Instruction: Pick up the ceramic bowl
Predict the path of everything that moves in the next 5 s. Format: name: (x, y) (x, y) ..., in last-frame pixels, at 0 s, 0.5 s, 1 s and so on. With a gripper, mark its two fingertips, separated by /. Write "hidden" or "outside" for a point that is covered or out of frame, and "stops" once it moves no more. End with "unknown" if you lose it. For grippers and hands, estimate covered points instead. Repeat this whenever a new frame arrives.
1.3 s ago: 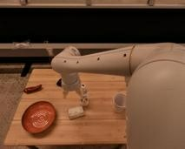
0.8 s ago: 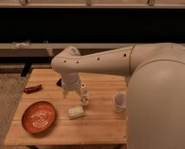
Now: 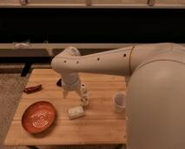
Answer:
robot's right gripper: (65, 99)/(83, 97) (65, 99)/(83, 97) (65, 99)/(83, 97) (54, 102)/(72, 98) (46, 105)/(65, 101) (41, 111)/(59, 106) (43, 117)/(60, 111) (46, 118)/(63, 113) (51, 117)/(58, 115) (52, 116)/(54, 116) (52, 110)/(53, 110)

